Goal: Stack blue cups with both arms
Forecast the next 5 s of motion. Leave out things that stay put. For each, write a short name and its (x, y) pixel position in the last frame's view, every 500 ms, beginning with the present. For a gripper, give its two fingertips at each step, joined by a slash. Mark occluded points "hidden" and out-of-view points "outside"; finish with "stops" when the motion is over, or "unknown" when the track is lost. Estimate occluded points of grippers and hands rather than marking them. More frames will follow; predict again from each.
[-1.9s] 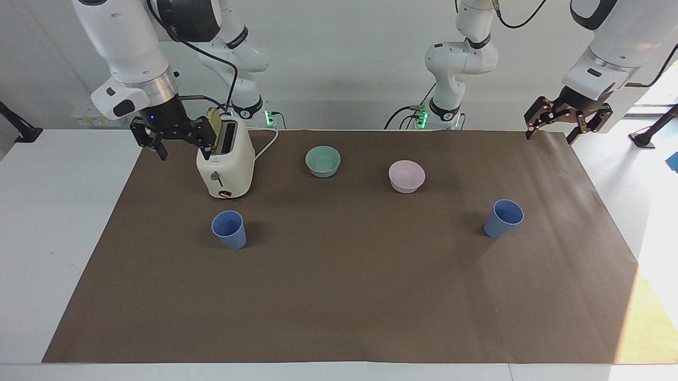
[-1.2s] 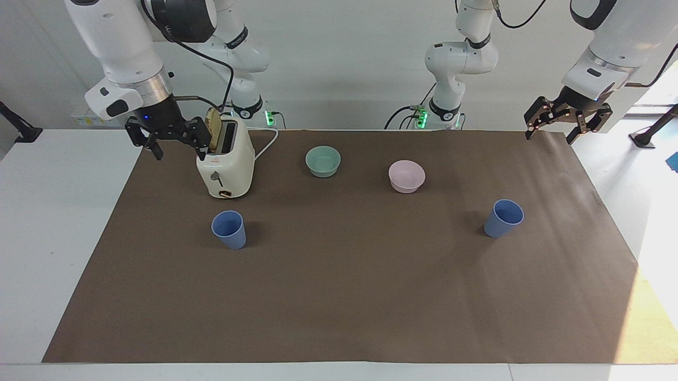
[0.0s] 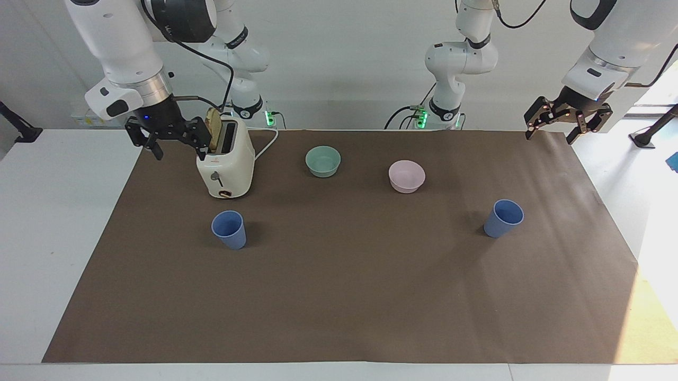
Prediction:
robot's left gripper: (531, 137)/(569, 140) (531, 137)/(569, 140) (531, 137)/(569, 140) (531, 137)/(569, 140) (531, 137)/(569, 140) (531, 137)/(569, 140) (533, 139)/(572, 142) (549, 155)/(587, 158) (538, 184)/(572, 187) (523, 212)/(549, 214) (515, 221)/(531, 222)

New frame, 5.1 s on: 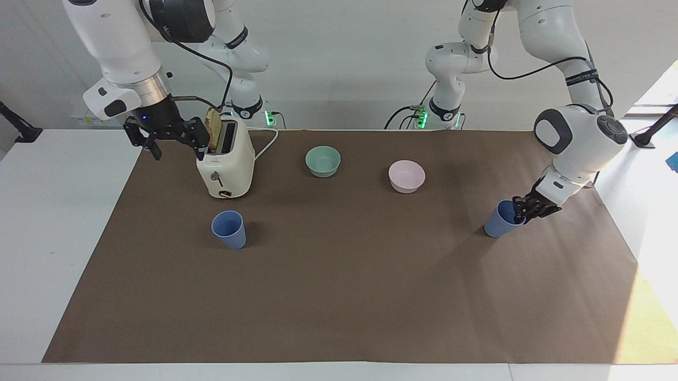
blue plastic cup: (503, 218) (485, 222) (421, 219) (374, 212) (365, 211) stops
robot's left gripper: (517, 221)/(525, 222) (499, 224)/(500, 224) (431, 219)/(432, 219) (383, 210)/(384, 210) (373, 210)/(382, 210) (391, 197)/(421, 197) (468, 174)/(501, 177) (522, 138)/(559, 141) stops
robot's right gripper: (161, 157)/(200, 158) (161, 157)/(200, 158) (161, 157)/(200, 158) (161, 157)/(200, 158) (161, 157)/(200, 158) (160, 157)/(200, 158) (155, 157)/(194, 159) (153, 177)/(189, 180) (172, 203)/(205, 204) (189, 217)/(220, 217) (198, 230)/(225, 230)

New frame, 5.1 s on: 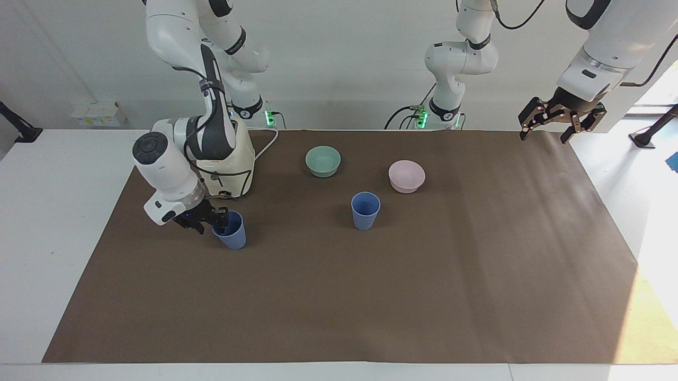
blue plastic cup: (229, 229) (231, 230) (253, 218) (314, 191) (361, 171) (365, 180) (363, 186) (364, 188) (364, 192) (364, 195) (364, 203)
robot's right gripper: (201, 232)/(223, 231) (217, 232)/(218, 232) (232, 218)/(234, 218) (306, 186)/(308, 186) (345, 168)/(347, 168) (350, 181)/(352, 180) (346, 184)/(348, 184) (348, 187)/(350, 187) (348, 191)/(350, 191) (349, 196)/(350, 196) (341, 196)/(358, 195)

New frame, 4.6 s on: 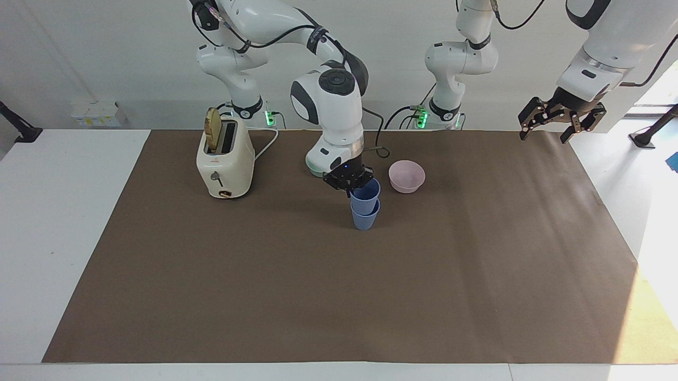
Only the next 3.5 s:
robot's right gripper: (349, 196)/(350, 196) (338, 195)/(361, 194) (300, 181)/(335, 180) (226, 155)/(266, 153) (188, 148)/(229, 145) (191, 147)/(231, 144) (184, 148)/(224, 145) (183, 148)/(223, 146)

